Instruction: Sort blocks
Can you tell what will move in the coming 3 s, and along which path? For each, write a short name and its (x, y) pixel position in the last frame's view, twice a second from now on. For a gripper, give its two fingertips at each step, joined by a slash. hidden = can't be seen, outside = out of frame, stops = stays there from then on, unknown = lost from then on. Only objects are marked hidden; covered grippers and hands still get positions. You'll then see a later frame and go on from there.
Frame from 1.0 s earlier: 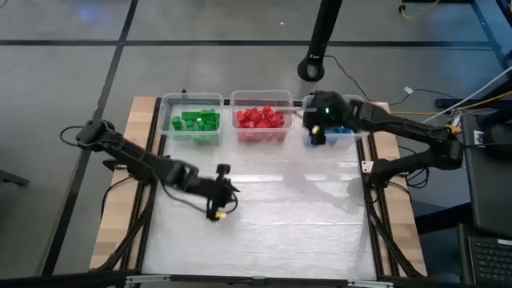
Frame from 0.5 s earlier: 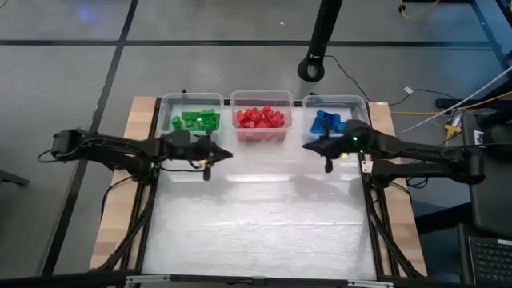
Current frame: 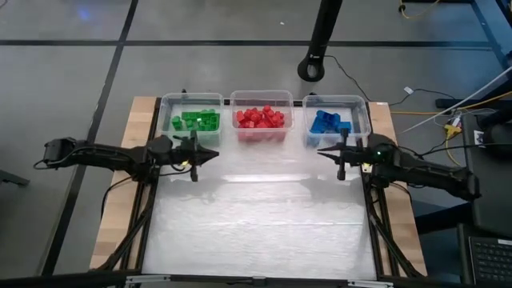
robot's left gripper: (219, 154)/(219, 154) (214, 154)/(214, 154) (208, 152)/(208, 152) (203, 151)/(203, 151) stops

